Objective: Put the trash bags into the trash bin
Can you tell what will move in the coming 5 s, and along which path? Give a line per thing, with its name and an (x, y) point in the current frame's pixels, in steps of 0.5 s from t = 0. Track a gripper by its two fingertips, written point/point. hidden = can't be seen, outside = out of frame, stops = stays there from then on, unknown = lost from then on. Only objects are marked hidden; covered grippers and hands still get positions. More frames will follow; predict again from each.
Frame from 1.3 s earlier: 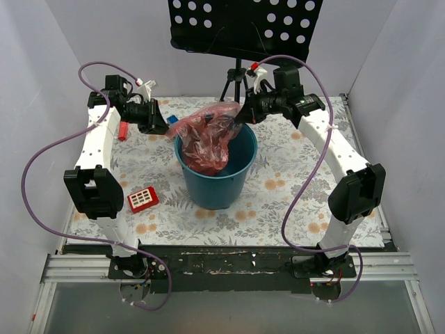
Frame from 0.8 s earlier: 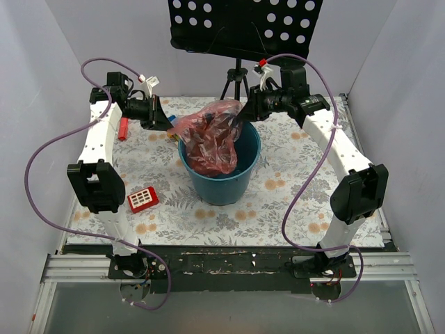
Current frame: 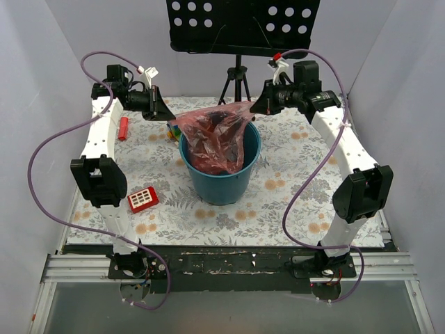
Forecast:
red translucent trash bag: (215, 136) (219, 138) (222, 137) (225, 136) (228, 138) (219, 143) (218, 152) (218, 155) stops
robot's left gripper: (175, 119)/(176, 119) (178, 140)/(179, 140) (174, 156)/(176, 155) (174, 114)/(184, 137) (215, 122)/(217, 130) (189, 153)/(190, 155) (186, 188)/(186, 190) (170, 178)/(179, 199) (162, 147)/(175, 151) (179, 169)/(187, 171) (179, 163)/(188, 165)
robot's right gripper: (251, 109)/(251, 109) (257, 125)/(257, 125) (259, 142)/(265, 141) (274, 139)/(284, 126) (259, 137)/(263, 129) (247, 154)/(247, 154) (251, 194)/(251, 194) (265, 195)/(265, 181) (219, 139)/(219, 138) (220, 175)/(218, 170) (217, 174)/(214, 165)

